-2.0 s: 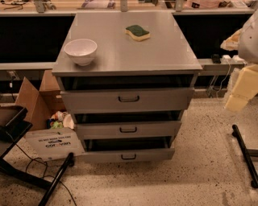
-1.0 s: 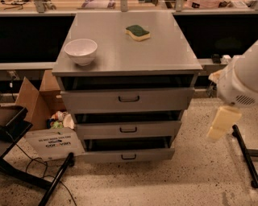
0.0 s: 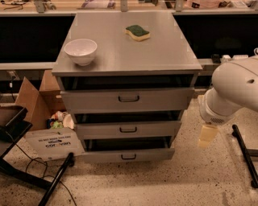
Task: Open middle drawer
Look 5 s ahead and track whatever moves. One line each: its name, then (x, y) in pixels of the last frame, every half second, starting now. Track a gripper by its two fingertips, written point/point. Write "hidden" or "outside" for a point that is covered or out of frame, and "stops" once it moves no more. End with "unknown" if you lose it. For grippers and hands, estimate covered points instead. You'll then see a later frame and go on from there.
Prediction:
gray drawer with black handle: (128, 123) (128, 123) (128, 123) (128, 123) (128, 123) (128, 123) (128, 123) (128, 125) (128, 127) (128, 129) (128, 130)
robot gripper: (201, 148)/(199, 97) (185, 153)/(184, 107) (169, 158)/(170, 117) (162, 153)/(163, 114) (156, 151)/(157, 113) (151, 149)/(153, 114) (148, 146)/(151, 120) (151, 139)/(152, 126) (152, 137)/(152, 130) (152, 138)/(152, 131) (151, 142)/(152, 128)

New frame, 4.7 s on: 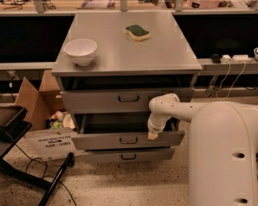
gray drawer with black handle: (128, 130) (128, 130) (128, 130) (128, 130) (128, 131) (128, 132) (128, 134) (128, 136) (129, 138) stops
robot gripper: (152, 138)/(152, 132) (151, 143)/(152, 126) (149, 148)/(151, 120) (150, 154)/(152, 117) (154, 157)/(157, 124) (159, 156)/(161, 132) (162, 149)/(162, 142) (162, 149)/(163, 142) (164, 152)/(165, 144) (164, 154)/(165, 146) (165, 155)/(166, 147)

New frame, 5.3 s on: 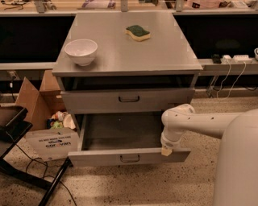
gray drawer with black handle: (129, 140) (129, 140) (129, 140) (129, 140) (129, 140) (129, 142) (129, 144) (129, 145) (129, 147) (129, 148) (129, 150)
robot gripper: (166, 155)/(166, 148) (166, 157)/(166, 147) (163, 167)/(168, 135) (163, 172)/(169, 134) (167, 180)/(174, 144) (171, 172)/(174, 154) (174, 167)/(175, 160) (175, 169)/(176, 161) (175, 170)/(176, 163) (176, 172)/(177, 165) (176, 175)/(177, 168)

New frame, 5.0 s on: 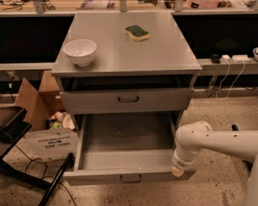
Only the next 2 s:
robot gripper: (176, 175)/(177, 168) (177, 178)/(179, 170) (180, 187)/(181, 180) (181, 198)/(183, 190) (177, 200)/(179, 192)

